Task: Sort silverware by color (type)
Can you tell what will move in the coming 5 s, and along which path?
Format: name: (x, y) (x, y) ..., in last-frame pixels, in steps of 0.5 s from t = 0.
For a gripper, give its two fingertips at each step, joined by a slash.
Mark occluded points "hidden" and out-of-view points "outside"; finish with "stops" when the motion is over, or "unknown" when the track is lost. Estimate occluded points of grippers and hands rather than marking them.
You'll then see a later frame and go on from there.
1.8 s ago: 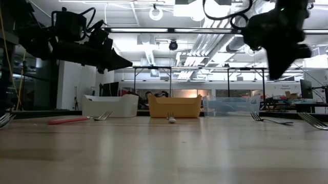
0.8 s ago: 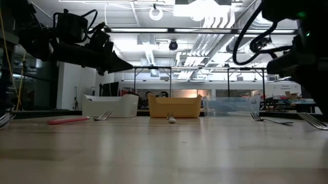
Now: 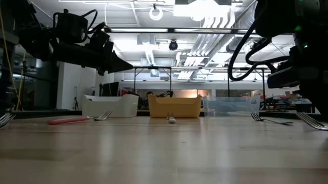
pink-handled fork: (317, 124) (317, 124) (317, 124) (316, 125) (314, 125) (221, 87) (177, 83) (171, 93) (173, 102) stops
robot's right gripper: outside (322, 111)/outside outside outside outside (205, 81)/(206, 81) (165, 75)/(166, 75) (169, 95)/(170, 95) (170, 97)/(171, 97) (168, 89)/(168, 89) (166, 82)/(166, 82)

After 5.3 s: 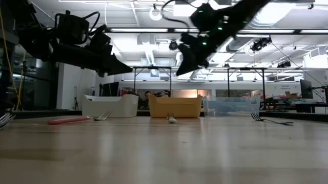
white-handled fork: (171, 119) (171, 119) (171, 119) (171, 119) (168, 119) (165, 114) (165, 112) (166, 120) (166, 118) (166, 112) (167, 106)
robot's left gripper: (133, 70)/(133, 70) (140, 77)/(140, 77) (155, 93)/(157, 92) (168, 113)/(173, 112) (168, 119)/(173, 118) (164, 121)/(165, 121) (167, 95)/(167, 95) (163, 95)/(164, 95) (174, 114)/(177, 114) (174, 121)/(176, 121) (172, 115)/(172, 115)
robot's right gripper: (177, 75)/(177, 75) (197, 80)/(197, 80) (201, 71)/(201, 71) (201, 72)/(201, 72) (202, 72)/(202, 72) (202, 73)/(202, 73) stops

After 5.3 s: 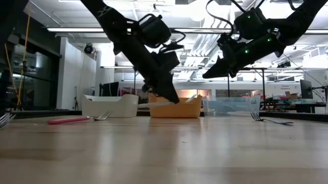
white-handled fork: (167, 103) (172, 91) (175, 82) (182, 73) (195, 108) (210, 119) (218, 122) (218, 122) (217, 122) (219, 113) (226, 83)
robot's left gripper: (176, 102)/(176, 102) (179, 89)/(179, 89) (183, 78)/(183, 78) (189, 69)/(189, 69) (193, 63)/(193, 63) (187, 76)/(187, 76) (172, 81)/(172, 81) (163, 87)/(163, 87) (159, 90)/(159, 90) stops
robot's right gripper: (203, 77)/(203, 77) (203, 78)/(203, 78) (197, 67)/(200, 73) (196, 64)/(199, 69) (196, 61)/(196, 62) (201, 74)/(202, 75) (222, 92)/(223, 94) (226, 122)/(225, 121) (219, 124)/(219, 124) (220, 116)/(220, 116) (224, 86)/(224, 86)

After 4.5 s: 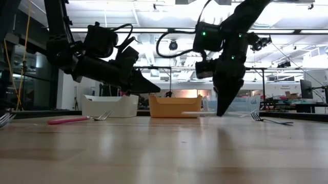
white-handled fork: (219, 113) (226, 83) (233, 85) (231, 102) (232, 111) stops
pink-handled fork: (80, 119) (80, 119) (80, 119) (80, 119) (80, 119) (80, 119) (80, 119) (79, 119) (76, 119) (97, 102) (143, 63)
robot's left gripper: (159, 90)/(159, 90) (159, 90)/(159, 90) (159, 90)/(159, 90) (159, 90)/(159, 90) (159, 90)/(159, 90) (159, 92)/(159, 92) (130, 89)/(130, 89) (86, 107)/(89, 106) (89, 120)/(93, 121) (115, 101)/(116, 101) (147, 53)/(147, 53)
robot's right gripper: (220, 116)/(220, 116) (224, 86)/(224, 86) (232, 87)/(232, 86) (231, 106)/(231, 105) (227, 100)/(228, 99) (209, 84)/(209, 84) (205, 59)/(205, 59) (205, 60)/(205, 60) (205, 60)/(205, 60) (205, 61)/(205, 61) (188, 49)/(189, 51)

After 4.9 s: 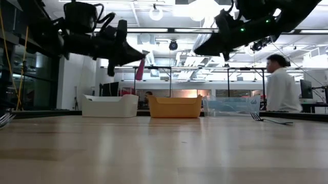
pink-handled fork: (141, 65) (148, 56) (156, 55) (166, 67) (175, 79) hidden hidden hidden hidden hidden hidden
robot's left gripper: (144, 57)/(144, 57) (155, 45)/(155, 45) (155, 38)/(155, 38) (152, 47)/(152, 45) (135, 73)/(137, 71) stops
robot's right gripper: (194, 52)/(194, 53) (165, 45)/(168, 52) (143, 42)/(145, 49) (147, 57)/(147, 58) (167, 71)/(167, 71) (177, 99)/(177, 99) (180, 104)/(180, 104) (177, 85)/(178, 84) (175, 79)/(175, 79) (234, 89)/(234, 89) (265, 112)/(272, 112)

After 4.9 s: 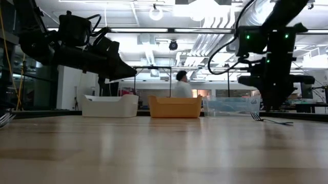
all-metal fork: (271, 120) (270, 120) (262, 117) (220, 99) (183, 41) (183, 37) (182, 32) (168, 43) (145, 63) (122, 83) (119, 94)
robot's left gripper: (135, 74)/(137, 73) (135, 74)/(137, 73) (135, 74)/(137, 73) (139, 65)/(140, 63) (154, 47)/(154, 44) (182, 35)/(183, 30) (188, 28)/(188, 24) (187, 29)/(187, 28) (174, 50)/(174, 50) (118, 71)/(118, 71) (117, 82)/(118, 81)
robot's right gripper: (267, 111)/(273, 110) (262, 119)/(269, 119) (261, 122)/(262, 122) (211, 95)/(211, 95) (178, 34)/(178, 34) (177, 16)/(177, 16) (177, 15)/(177, 15) (177, 17)/(178, 21) (184, 23)/(186, 27) (185, 35)/(187, 38) (185, 34)/(187, 38)

